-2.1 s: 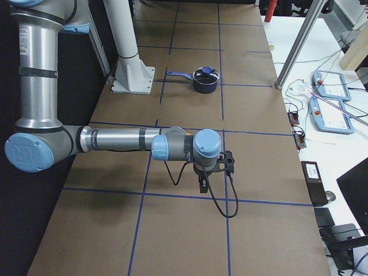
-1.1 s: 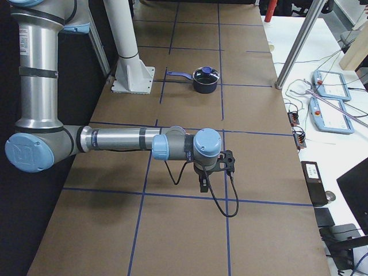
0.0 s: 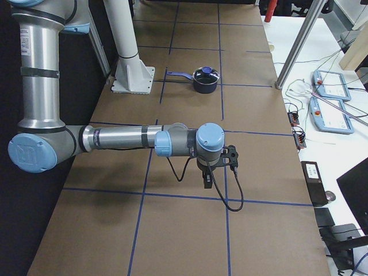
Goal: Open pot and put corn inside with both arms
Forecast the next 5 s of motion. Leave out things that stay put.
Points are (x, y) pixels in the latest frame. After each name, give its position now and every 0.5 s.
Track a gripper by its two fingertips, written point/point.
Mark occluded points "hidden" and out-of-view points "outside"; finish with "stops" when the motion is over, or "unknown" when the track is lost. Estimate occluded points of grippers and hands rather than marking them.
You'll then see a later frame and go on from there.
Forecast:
robot's left gripper: outside outside/(203, 4) (201, 8)/(200, 14) (199, 22)/(199, 29) (202, 41)/(202, 49) (204, 55)/(205, 63) (208, 60)/(208, 69) (209, 64)/(209, 73) (207, 66)/(207, 75) (206, 69)/(206, 75) (206, 66)/(207, 72)
robot's right gripper: (205, 163)/(207, 184) (206, 163)/(208, 183) (208, 161)/(210, 181) (207, 161)/(209, 181) (207, 159)/(209, 179) (207, 159)/(209, 179) stops

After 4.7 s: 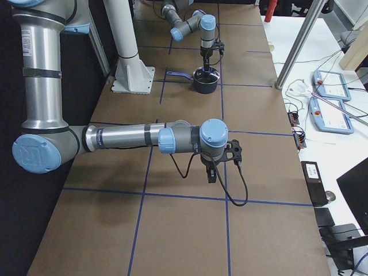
glass lid with blue knob: (206, 74) (206, 67) (205, 60) (205, 53) (204, 52) (203, 53) (203, 56) (202, 59) stops
robot's left gripper: (206, 69)/(206, 75) (206, 63)/(206, 68) (206, 54)/(206, 59) (205, 46)/(205, 51) (204, 45)/(204, 50) (202, 45)/(202, 51) (202, 48)/(202, 53) (202, 53)/(202, 58) (202, 51)/(202, 58) (201, 46)/(201, 52) (199, 36)/(200, 43)
robot's right gripper: (208, 158)/(211, 178) (209, 157)/(212, 177) (211, 152)/(214, 172) (214, 145)/(215, 164) (215, 132)/(215, 150) (210, 124)/(210, 141) (203, 119)/(203, 134) (201, 118)/(200, 133) (200, 118)/(200, 132) (195, 119)/(194, 132) (186, 123)/(185, 136)

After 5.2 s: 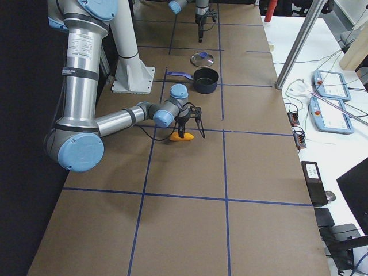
yellow corn cob: (182, 137) (182, 137) (182, 137) (185, 126) (193, 105) (200, 84) (203, 76) (205, 74) (206, 74) (205, 81) (205, 81)
robot's left gripper: (200, 35)/(200, 42) (203, 31)/(204, 37) (204, 28)/(206, 34) (207, 20)/(208, 26) (211, 8)/(211, 15) (210, 3)/(209, 10) (213, 1)/(211, 7) outside/(210, 1) outside outside outside
robot's right gripper: (184, 124)/(183, 137) (181, 129)/(179, 142) (180, 133)/(179, 144) (182, 132)/(182, 138) (190, 115)/(190, 120) (199, 85)/(199, 89) (203, 72)/(203, 76) (206, 69)/(205, 73) (206, 68)/(205, 73) (207, 63)/(204, 72) (212, 66)/(211, 77)

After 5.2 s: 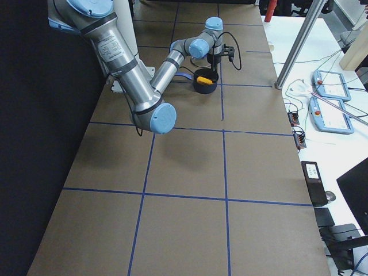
robot's right gripper: (214, 71)/(214, 82) (222, 90)/(224, 102) (222, 116)/(225, 132) (216, 149)/(219, 168) (205, 171)/(209, 192) (204, 178)/(208, 199) (206, 182)/(210, 204) stops

